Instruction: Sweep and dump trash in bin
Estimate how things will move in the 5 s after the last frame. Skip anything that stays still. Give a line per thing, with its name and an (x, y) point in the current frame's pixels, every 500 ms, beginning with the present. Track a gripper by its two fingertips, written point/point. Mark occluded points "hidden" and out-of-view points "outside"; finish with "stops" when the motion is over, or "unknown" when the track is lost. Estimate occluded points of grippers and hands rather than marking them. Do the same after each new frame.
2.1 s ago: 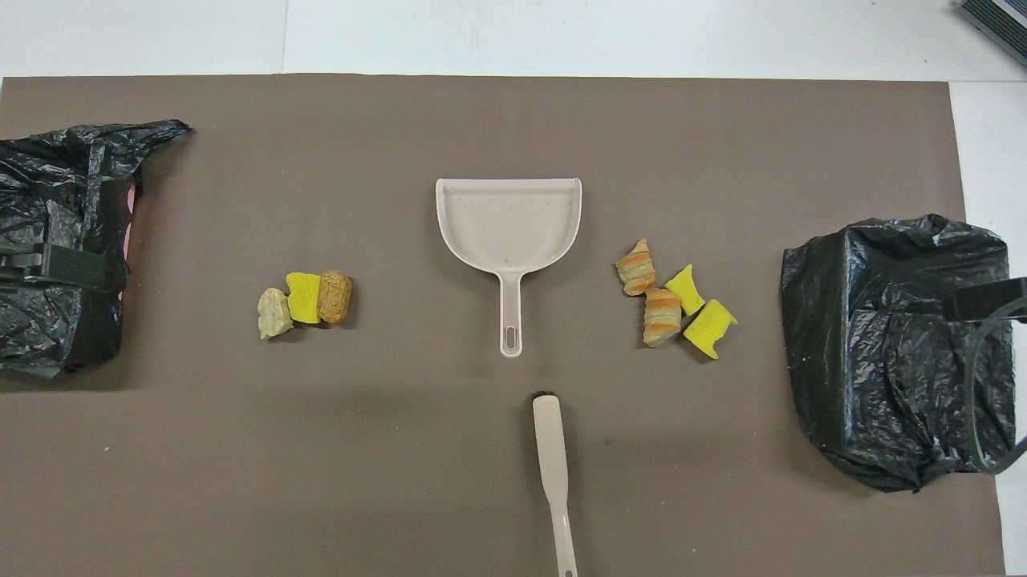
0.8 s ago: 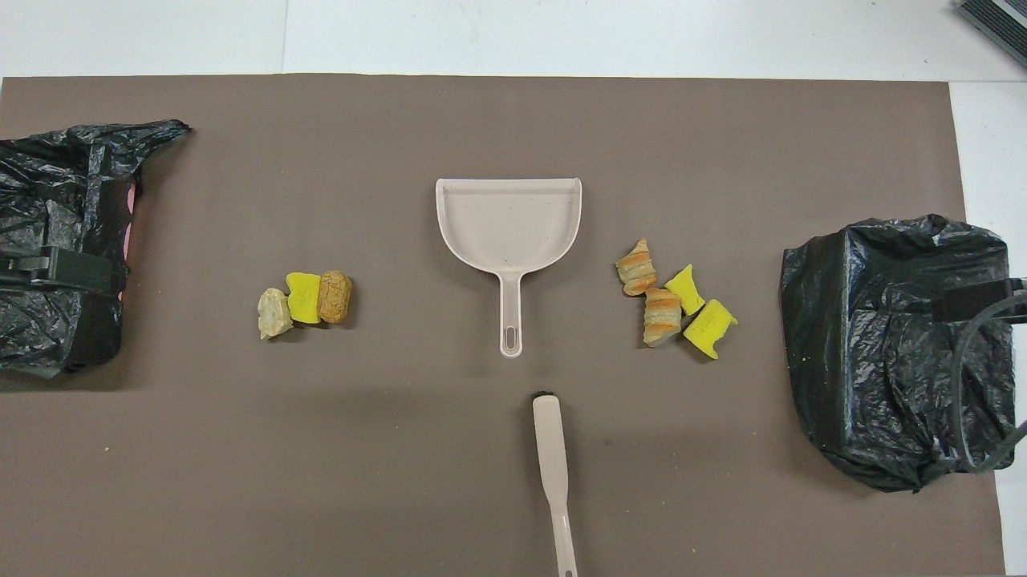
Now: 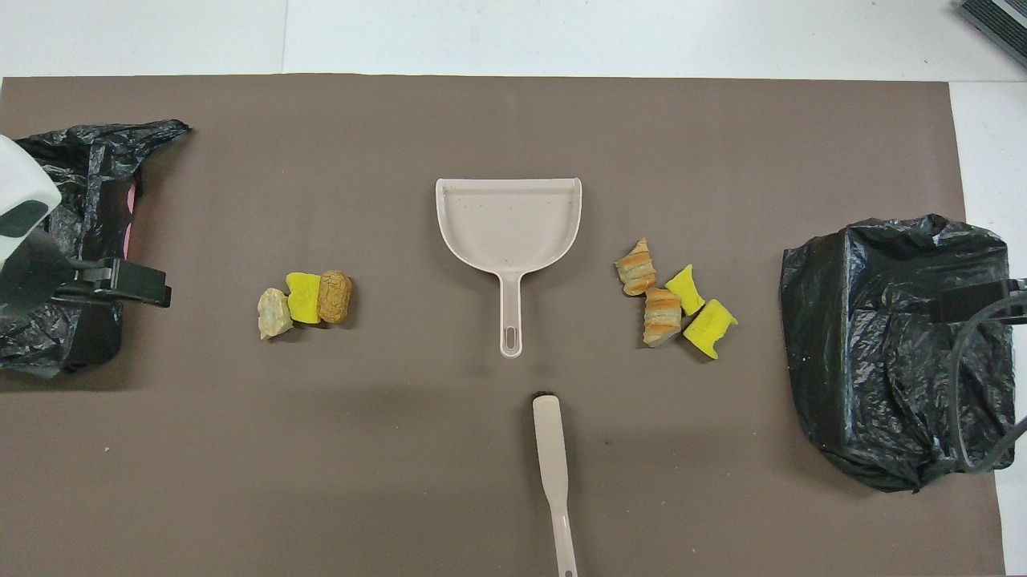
beige hand brush: (554, 478) (554, 478) (554, 478) (554, 478) (554, 478) (554, 478) (554, 478) (554, 478) (556, 480) (546, 485) (519, 482)
robot's left gripper: (190, 302)/(109, 304) (265, 315)/(188, 315) (415, 363)/(344, 365) (513, 448)/(447, 448) (563, 515)/(497, 517) (583, 528)/(520, 526) (585, 525)/(525, 522) (591, 530)/(534, 526) (583, 530)/(543, 528) (552, 536)/(535, 536) (513, 527)/(493, 528)
robot's right gripper: outside/(937, 311) outside/(935, 312) outside/(935, 312) outside/(934, 313) outside/(933, 313) (1025, 310)/(933, 314) outside/(933, 314) outside/(933, 314) (1025, 311)/(933, 314) (1024, 311)/(931, 315) (962, 293)/(872, 304)

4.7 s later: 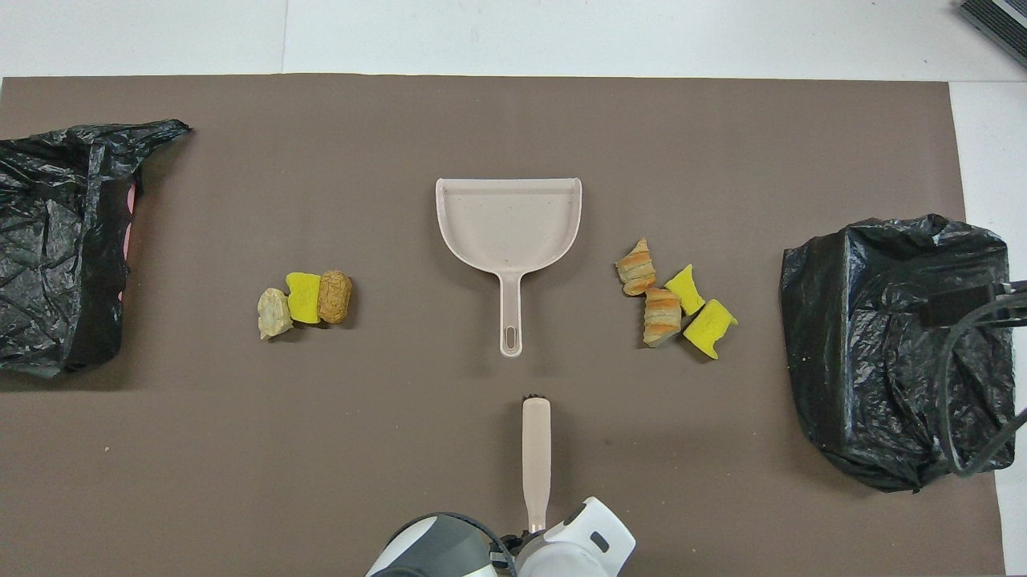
beige dustpan: (509, 237) (509, 237) (509, 237) (509, 237) (509, 237) (509, 236) (505, 232) (519, 219) (534, 234) (475, 298) (455, 317)
beige hand brush: (536, 487) (507, 478) (364, 365) (289, 303) (237, 291) (208, 284) (209, 284) (211, 285) (212, 285) (222, 285) (236, 294)
robot's left gripper: (539, 540)/(520, 541) (480, 499)/(460, 500) (373, 406)/(354, 407) (290, 341)/(271, 343) (204, 323)/(186, 325) (219, 324)/(201, 327) (221, 326)/(204, 328) (222, 326)/(205, 328) (223, 326)/(205, 328) (232, 327)/(214, 328) (252, 339)/(235, 340)
robot's right gripper: (1007, 309)/(913, 316) (894, 275)/(810, 283) (709, 274)/(637, 273) (572, 296)/(509, 288) (538, 307)/(479, 302) (524, 312)/(498, 310) (538, 296)/(519, 301) (617, 279)/(604, 296) (583, 305)/(576, 326) (559, 318)/(553, 338) (537, 338)/(531, 358)

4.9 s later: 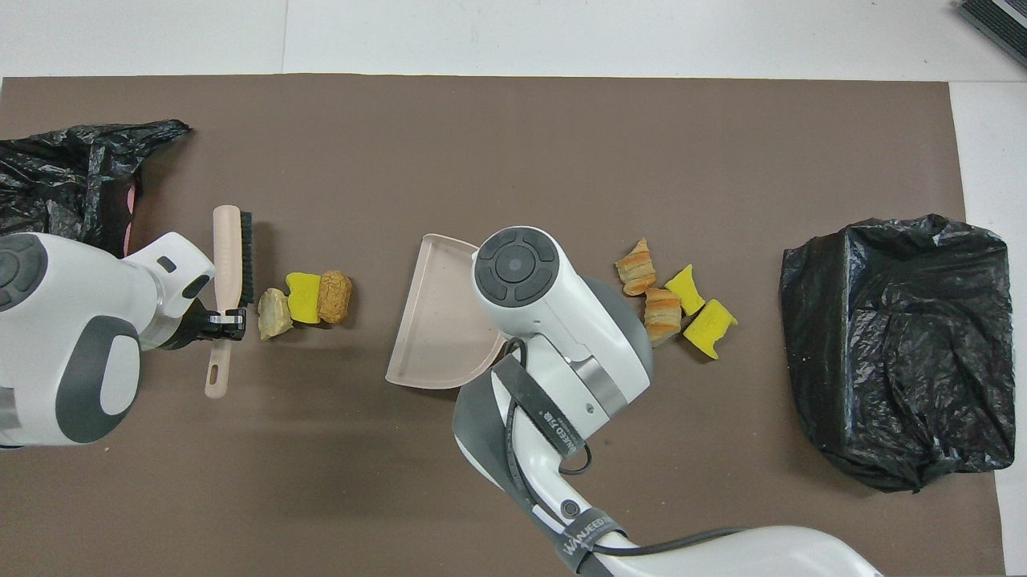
beige dustpan: (456, 316) (447, 325) (444, 329) (444, 329) (445, 327) (454, 315) (510, 279) (606, 233) (701, 229) (933, 261) (1014, 321)
beige hand brush: (228, 292) (297, 312) (373, 331) (414, 332) (374, 302) (321, 282) (315, 282) (310, 282) (310, 282) (333, 297) (413, 370)
pale bread chunk: (273, 313) (319, 323) (388, 344) (438, 364) (440, 367) (449, 356) (501, 324) (585, 285) (681, 284) (916, 321) (987, 375)
yellow sponge piece: (303, 297) (343, 305) (409, 318) (451, 325) (439, 321) (441, 309) (497, 272) (585, 225) (678, 222) (902, 258) (971, 322)
brown bread nugget: (334, 297) (373, 299) hidden hidden hidden hidden (540, 241) (640, 196) (733, 190) (951, 217) (987, 276)
robot's left gripper: (247, 337)/(230, 338) (299, 350)/(282, 350) (387, 377)/(371, 375) (425, 369)/(408, 368) (361, 327)/(344, 329) (332, 321)/(315, 325) (324, 321)/(308, 324) (324, 321)/(308, 324) (326, 322)/(309, 325) (354, 338)/(337, 340) (441, 425)/(423, 426)
robot's right gripper: (540, 334)/(534, 354) (533, 341)/(527, 361) (533, 341)/(527, 361) (533, 341)/(527, 361) (533, 341)/(527, 361) (547, 329)/(540, 348) (661, 293)/(651, 315) (801, 266)/(788, 289) (997, 271)/(988, 296) outside outside

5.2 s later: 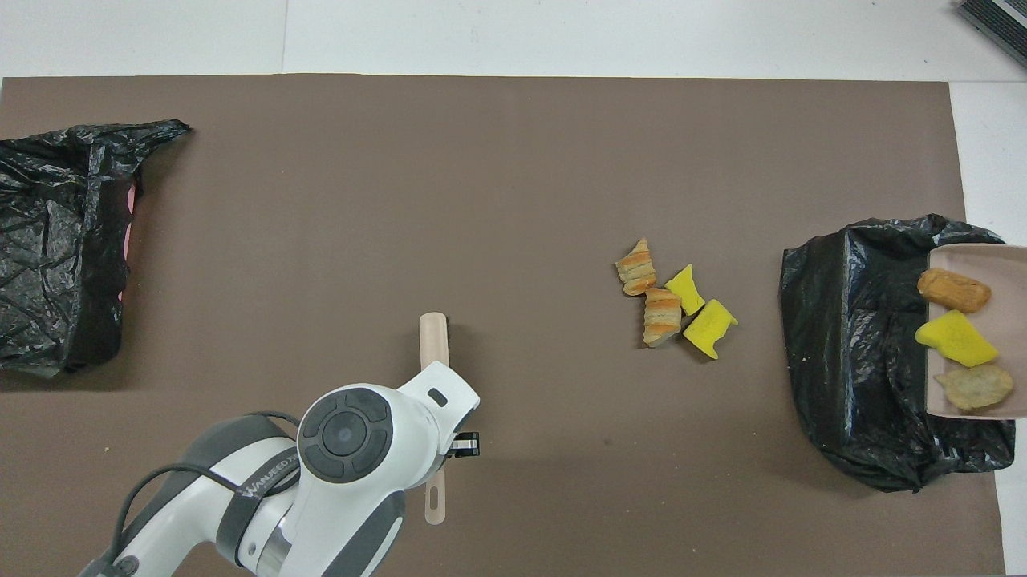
beige dustpan: (1011, 333) (993, 350) (1010, 341) (995, 324) (884, 287) (733, 238) (523, 198) (468, 205) stops
beige hand brush: (435, 407) (444, 446) stops
pale bread chunk: (976, 386) (891, 416) (889, 422) (892, 425) (892, 425) hidden (892, 425) stops
yellow sponge piece: (956, 338) (914, 361) (921, 361) (929, 361) hidden hidden (929, 361) stops
brown bread nugget: (953, 290) (878, 290) (873, 290) (873, 290) hidden (873, 290) stops
robot's left gripper: (449, 459)/(431, 460) (457, 488)/(439, 488) (464, 486)/(426, 488) (454, 435)/(393, 445) (379, 357)/(315, 368) (304, 294)/(238, 300) (267, 255)/(198, 259) (263, 250)/(191, 254) (262, 250)/(190, 254) (268, 251)/(196, 254) (328, 256)/(263, 257)
robot's right gripper: outside outside outside outside (928, 334)/(904, 353) (682, 305)/(656, 311) (516, 279)/(494, 280) (482, 283)/(463, 284) (501, 262)/(447, 263) (509, 299)/(440, 306) (496, 433)/(427, 447)

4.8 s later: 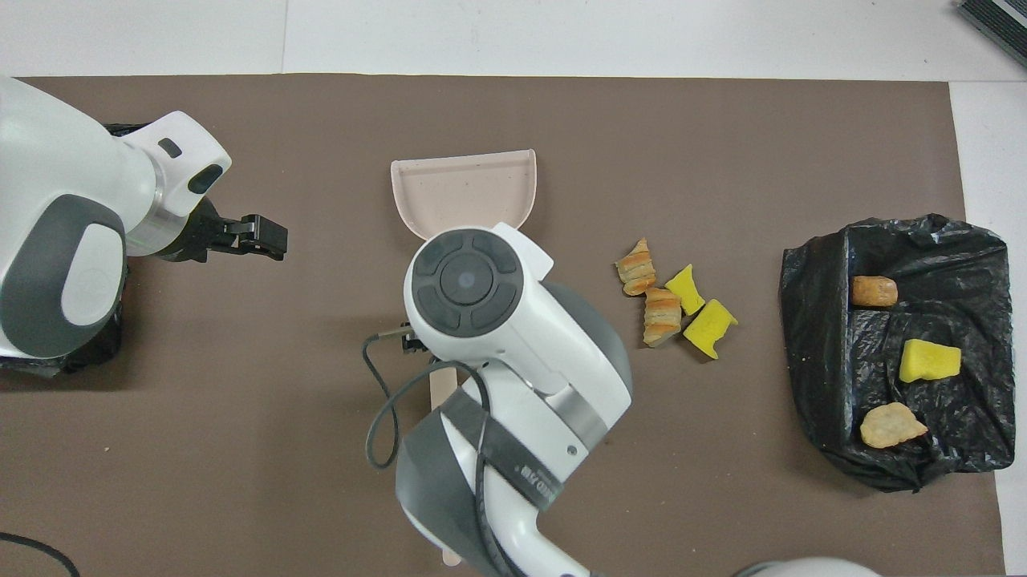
beige dustpan: (465, 210) (465, 210) (465, 210) (465, 210) (465, 210) (464, 210) (443, 189) (424, 174) (441, 201) (492, 272) (503, 309)
beige hand brush: (446, 450) (446, 450) (446, 450) (446, 449) (448, 446) (533, 421) (712, 354) (765, 329) (760, 339) (701, 361) (643, 379)
striped croissant piece: (661, 316) (661, 316) (661, 316) (661, 316) (661, 316) (661, 316) (661, 316) (661, 316) (661, 316) (624, 318) (584, 318)
small yellow-green sponge piece: (685, 288) (685, 288) (685, 288) (685, 288) (685, 288) (685, 288) (685, 288) (685, 288) (685, 288) (654, 298) (610, 305)
large yellow-green sponge piece: (709, 327) (709, 327) (709, 327) (709, 327) (709, 327) (709, 327) (709, 327) (709, 327) (709, 327) (660, 346) (601, 367)
robot's left gripper: (296, 253)/(228, 255) (378, 254)/(316, 255) (450, 250)/(389, 260) (476, 260)/(415, 267) (496, 279)/(440, 282) (480, 286)/(460, 288) (444, 262)/(425, 262) (396, 246)/(376, 243) (387, 276)/(371, 264) (420, 322)/(412, 304) (421, 352)/(414, 334)
robot's right gripper: (502, 382)/(432, 394) (490, 477)/(426, 491) (484, 480)/(425, 494) (461, 484)/(445, 487) (514, 465)/(496, 467) (627, 457)/(608, 459) (742, 390)/(722, 392) (809, 356)/(790, 361) (776, 373)/(759, 377) (712, 395)/(696, 399) (639, 424)/(623, 427)

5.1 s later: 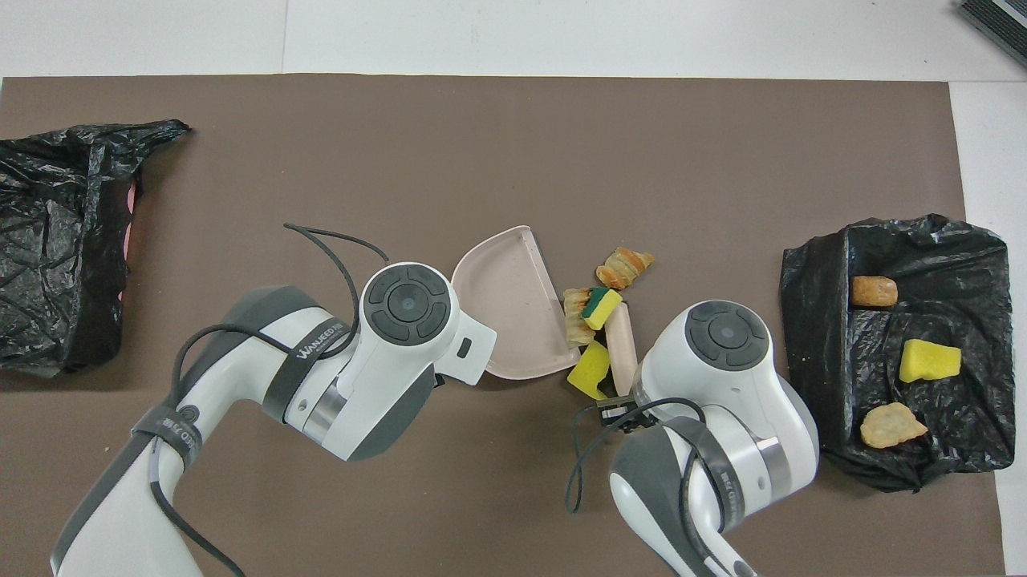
beige dustpan: (502, 313) (505, 311) (493, 300) (458, 291) (442, 308) (469, 323) (454, 308) (421, 279) (416, 283) (427, 288) (438, 294)
beige hand brush: (632, 381) (573, 366) (625, 335) (692, 300) (645, 335) (569, 357) (574, 364) (605, 370) (634, 330) (566, 330) (527, 352)
pointed croissant piece: (623, 268) (623, 268) (623, 268) (623, 268) (573, 293) (516, 299) (513, 288) (515, 235) stops
striped croissant piece: (578, 317) (532, 311) (515, 297) (479, 286) (462, 304) (474, 321) (457, 306) (422, 277) (418, 280) (429, 286) (441, 292)
small yellow-green sponge piece: (602, 306) (510, 291) (490, 278) (452, 269) (435, 288) (444, 307) (425, 293) (388, 264) (385, 267) (395, 275) (408, 278)
large yellow-green sponge piece: (591, 370) (538, 349) (524, 336) (489, 328) (474, 345) (498, 364) (485, 349) (451, 320) (447, 321) (458, 325) (462, 331)
robot's left gripper: (421, 353)/(415, 334) (426, 349)/(421, 331) (393, 327)/(387, 309) (331, 333)/(324, 315) (366, 358)/(360, 340) (391, 358)/(386, 339) (346, 327)/(342, 308) (326, 316)/(322, 297) (329, 319)/(323, 301) (343, 326)/(338, 308) (355, 328)/(349, 310)
robot's right gripper: (621, 430)/(605, 432) (575, 417)/(558, 418) (697, 347)/(680, 352) (717, 335)/(702, 343) (630, 386)/(616, 393) (569, 402)/(553, 405) (608, 405)/(590, 409) (642, 420)/(624, 425) (662, 343)/(646, 351) (579, 357)/(565, 365) (534, 384)/(519, 391)

